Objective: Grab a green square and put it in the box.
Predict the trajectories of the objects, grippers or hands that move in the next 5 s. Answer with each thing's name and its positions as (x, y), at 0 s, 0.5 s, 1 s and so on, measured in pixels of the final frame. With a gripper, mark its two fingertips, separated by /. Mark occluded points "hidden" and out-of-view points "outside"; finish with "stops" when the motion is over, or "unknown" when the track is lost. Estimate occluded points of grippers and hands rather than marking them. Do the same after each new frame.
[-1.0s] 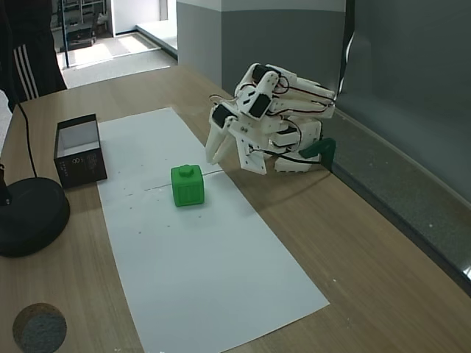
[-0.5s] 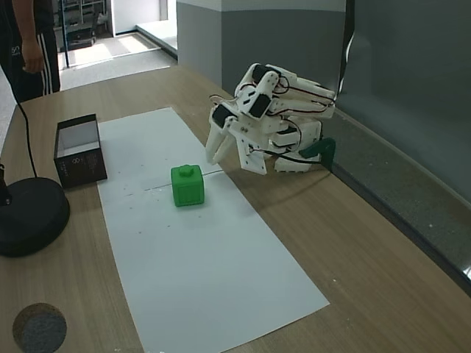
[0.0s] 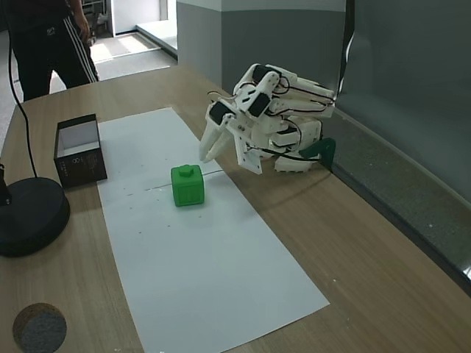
green toy block: (188, 185) (188, 185) (188, 185) (188, 185) (188, 185) (188, 185) (188, 185) (188, 183) (168, 151) (96, 59) (85, 107)
gripper: (203, 162)/(203, 162) (183, 110)/(170, 90) (205, 146)/(169, 151) (206, 166)/(165, 185) (208, 165)/(168, 184) (206, 171)/(164, 188) (206, 172)/(165, 189) (207, 183)/(179, 195) (181, 164)/(159, 170) (101, 73)/(88, 60) (89, 116)/(75, 105)

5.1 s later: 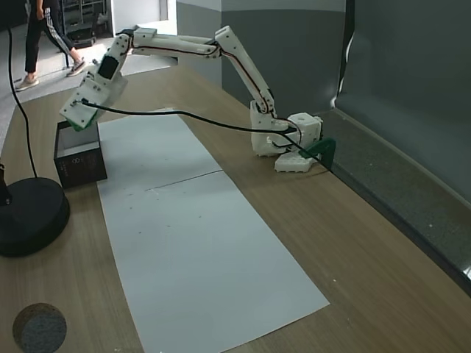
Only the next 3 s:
green toy block: (83, 116) (82, 131) (81, 146) (81, 152) stops
gripper: (88, 122)/(74, 112) (94, 131)/(70, 118) (108, 102)/(103, 99) (189, 32)/(184, 26) (203, 71)/(203, 70) (184, 136)/(184, 136) (202, 166)/(202, 166)

